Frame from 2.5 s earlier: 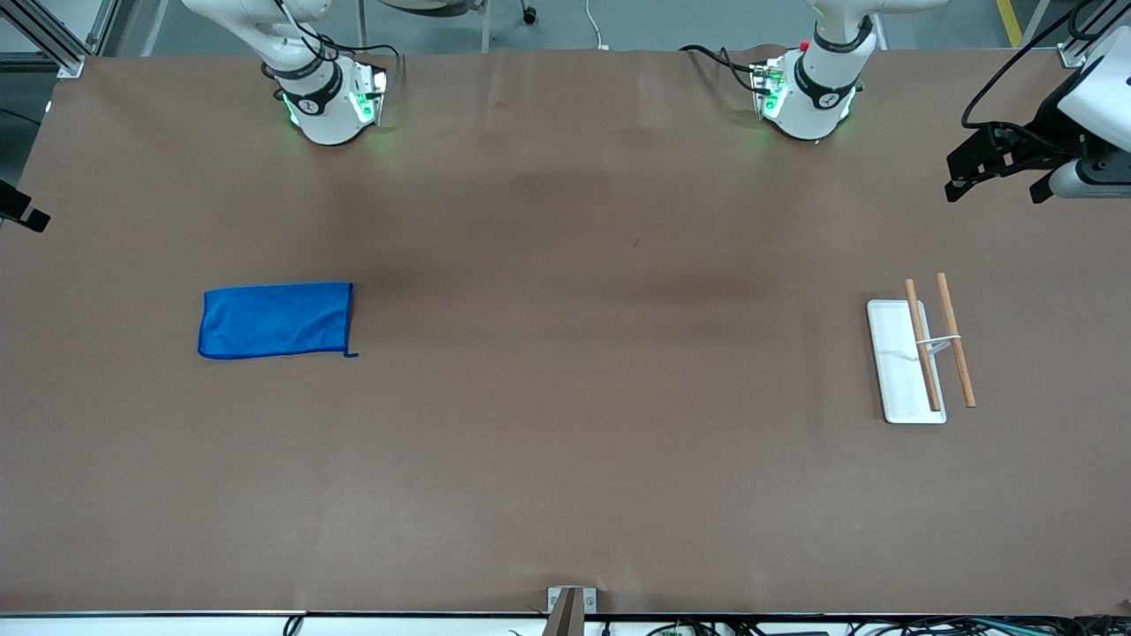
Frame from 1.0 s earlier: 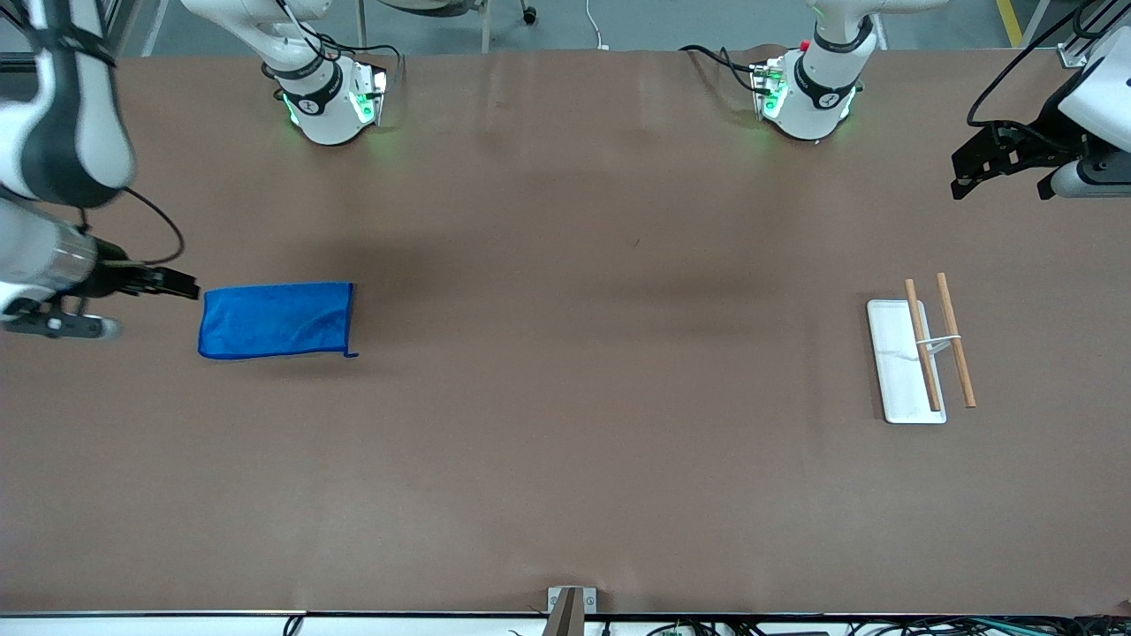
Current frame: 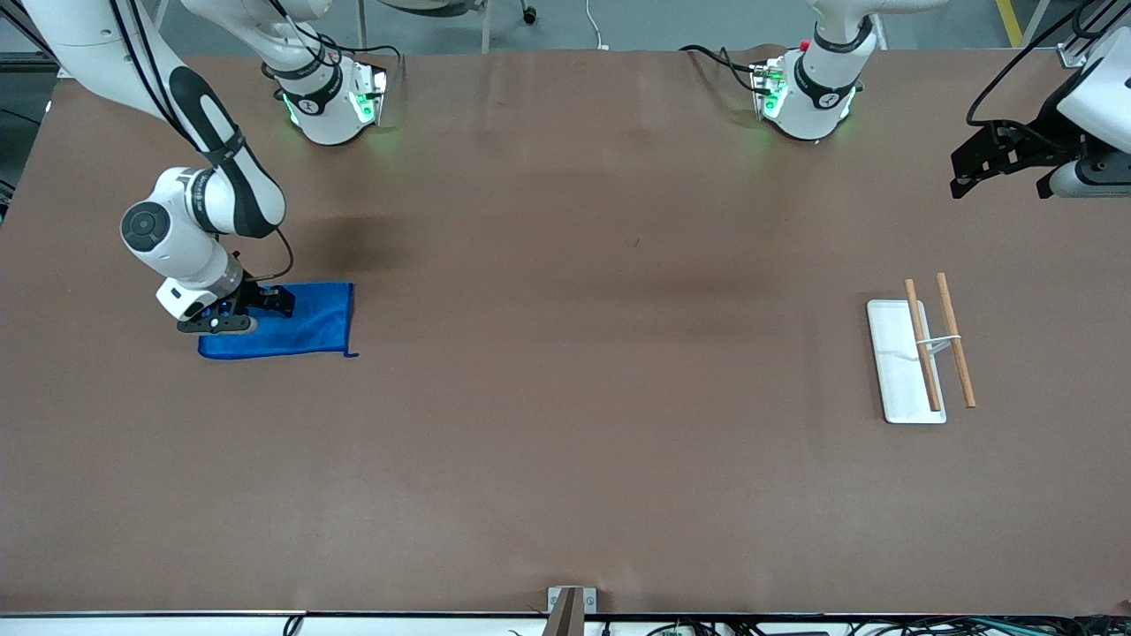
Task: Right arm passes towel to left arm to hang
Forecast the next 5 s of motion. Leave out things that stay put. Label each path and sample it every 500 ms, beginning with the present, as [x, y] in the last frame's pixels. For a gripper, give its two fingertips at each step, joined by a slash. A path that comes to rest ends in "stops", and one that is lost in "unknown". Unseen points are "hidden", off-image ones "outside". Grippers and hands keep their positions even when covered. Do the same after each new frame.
blue towel: [276, 320] [276, 320] [278, 318] [313, 317] [359, 316] [424, 312] [535, 293] [608, 267] [638, 258] [646, 263] [649, 261]
robot's left gripper: [955, 194]/[1034, 194] [955, 194]/[1034, 194] [955, 194]/[1034, 194] [955, 194]/[1034, 194] [955, 194]/[1034, 194] [933, 194]/[1006, 198] [884, 224]/[937, 231] [817, 272]/[836, 280] [773, 291]/[765, 287] [723, 286]/[704, 278] [688, 274]/[666, 269]
robot's right gripper: [245, 315]/[286, 313] [252, 319]/[284, 318] [266, 318]/[272, 318] [250, 307]/[256, 307] [300, 313]/[306, 312] [416, 305]/[421, 303] [541, 293]/[544, 291] [601, 259]/[602, 258] [633, 258]/[632, 256] stops

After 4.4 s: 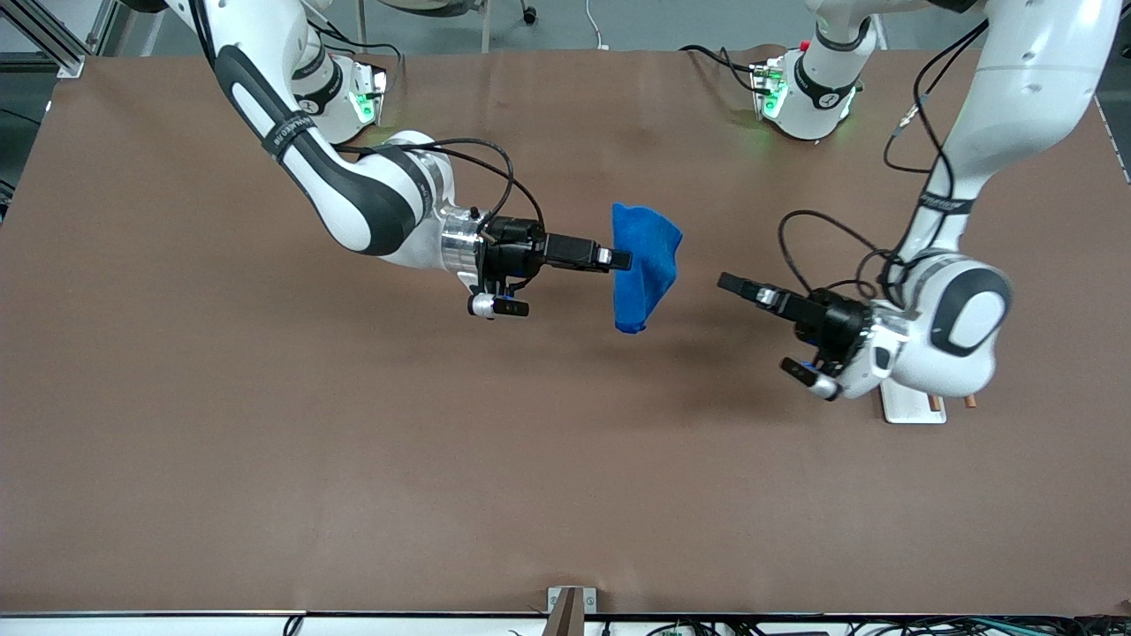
blue towel: [645, 263] [648, 262] [650, 260] [653, 268] [656, 280] [653, 314] [743, 331] [813, 331] [860, 331] [904, 333] [934, 335]
robot's left gripper: [740, 285]/[722, 278] [694, 279]/[673, 274] [676, 269]/[657, 266] [673, 273]/[670, 273] [683, 280]/[682, 280] [708, 306]/[708, 305] [758, 316]/[758, 315] [831, 315]/[832, 314] [932, 314]/[934, 314] [953, 316]/[955, 315] [975, 320]/[977, 320]
robot's right gripper: [639, 262]/[637, 261] [642, 259]/[640, 258] [643, 259]/[641, 257] [644, 257]/[642, 255] [643, 260]/[639, 257] [594, 296]/[589, 282] [482, 357]/[495, 342] [354, 359]/[373, 342] [220, 332]/[259, 323] [92, 289]/[145, 294] [1, 207]/[69, 213]

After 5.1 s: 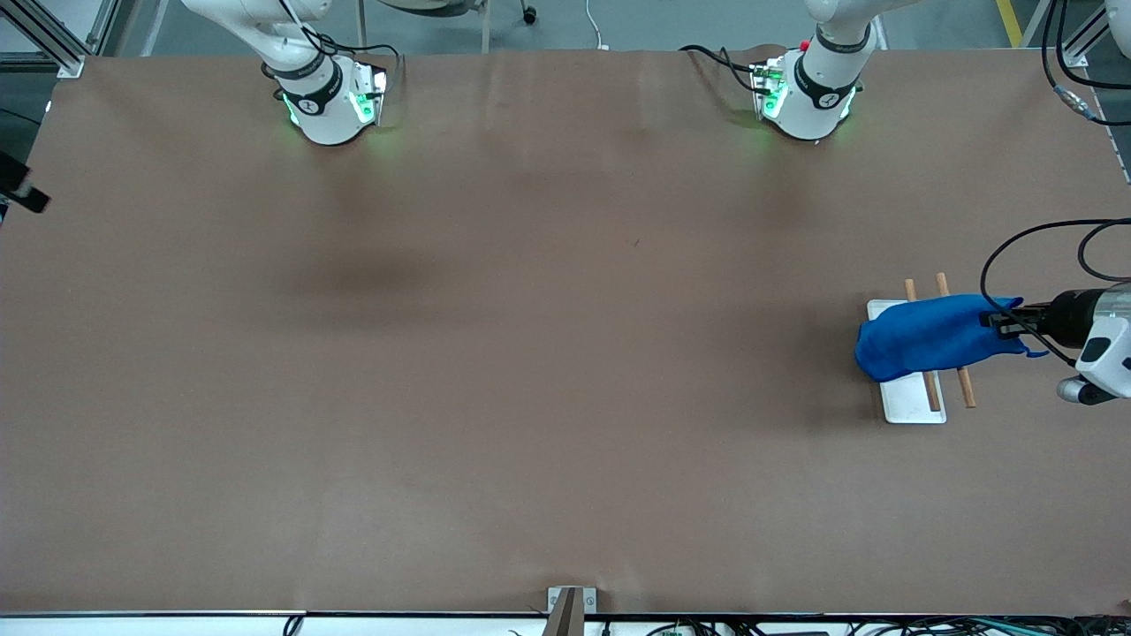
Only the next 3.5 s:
robot's left gripper: [981, 319]/[982, 319] [1007, 325]/[1009, 325] [1022, 334]/[1024, 334] [1008, 335]/[1033, 335] [1036, 348]/[1093, 347] [1075, 340]/outside [1030, 276]/[1109, 268] [980, 228]/[1062, 223]

